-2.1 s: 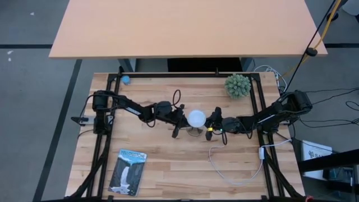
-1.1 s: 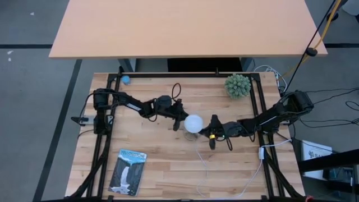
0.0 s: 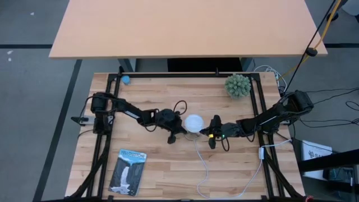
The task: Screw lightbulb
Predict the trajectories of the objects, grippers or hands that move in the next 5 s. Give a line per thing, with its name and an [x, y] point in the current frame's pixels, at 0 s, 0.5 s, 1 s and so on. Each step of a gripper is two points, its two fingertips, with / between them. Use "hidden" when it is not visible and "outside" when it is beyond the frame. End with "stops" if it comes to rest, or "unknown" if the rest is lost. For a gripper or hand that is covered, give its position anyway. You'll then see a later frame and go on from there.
white light bulb: [194, 123] [195, 123] [197, 122] [197, 121] [197, 119] [196, 116] [194, 110] stops
round lamp socket base with white cord: [191, 132] [193, 131] [194, 131] [194, 129] [194, 128] [194, 125] [193, 120] stops
robot's left gripper: [186, 132]/[186, 132] [188, 132]/[188, 132] [188, 132]/[188, 132] [189, 131]/[189, 131] [190, 127]/[190, 127] [190, 124]/[190, 124] [187, 118]/[187, 118] stops
robot's right gripper: [199, 131]/[199, 131] [199, 134]/[200, 129] [197, 130]/[199, 123] [197, 129]/[198, 124] [197, 126]/[198, 123] [197, 134]/[197, 133] [203, 118]/[203, 118] [201, 117]/[201, 117] [198, 115]/[198, 115] [194, 121]/[194, 121] [199, 125]/[199, 125]

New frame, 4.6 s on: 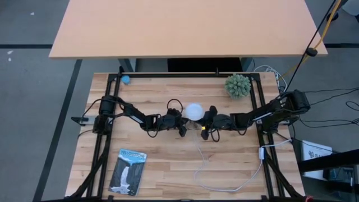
robot's left gripper: [188, 119]/[188, 119] [188, 118]/[188, 118] [186, 116]/[186, 116] [187, 128]/[187, 128] [188, 126]/[188, 126] [190, 128]/[190, 128] [193, 126]/[193, 126] [192, 120]/[192, 120] [191, 118]/[191, 118] [191, 117]/[191, 117] [190, 125]/[190, 125]
robot's right gripper: [195, 121]/[195, 121] [199, 125]/[199, 125] [203, 122]/[203, 122] [195, 126]/[195, 126] [195, 130]/[195, 130] [201, 125]/[201, 125] [202, 116]/[202, 116] [197, 115]/[197, 115] [196, 116]/[196, 116] [196, 121]/[196, 121] [197, 120]/[197, 120]

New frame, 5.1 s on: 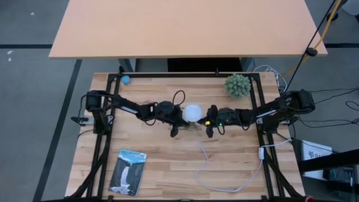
white light bulb: [192, 113] [193, 113] [194, 114] [195, 113] [194, 120] [198, 145] [203, 162] [208, 178] stops
robot's left gripper: [188, 124]/[188, 124] [187, 113]/[187, 113] [190, 115]/[190, 115] [191, 116]/[191, 116] [191, 124]/[191, 124] [191, 122]/[191, 122] [190, 117]/[190, 117] [174, 112]/[174, 112] [154, 119]/[154, 119] [149, 120]/[149, 120] [141, 118]/[141, 118]
robot's right gripper: [197, 121]/[197, 121] [197, 124]/[197, 124] [196, 121]/[196, 121] [197, 118]/[197, 118] [198, 115]/[198, 115] [198, 115]/[198, 115] [206, 115]/[206, 115] [213, 119]/[213, 119] [214, 123]/[214, 123] [214, 125]/[214, 125] [215, 126]/[215, 126]

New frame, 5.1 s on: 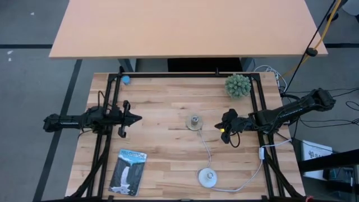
robot's left gripper: [141, 118]/[141, 118] [140, 106]/[140, 106] stops
robot's right gripper: [215, 126]/[215, 126] [215, 127]/[215, 127] [215, 127]/[215, 127] [213, 133]/[213, 133] [221, 130]/[221, 130] [226, 126]/[226, 126] [229, 129]/[229, 129] stops

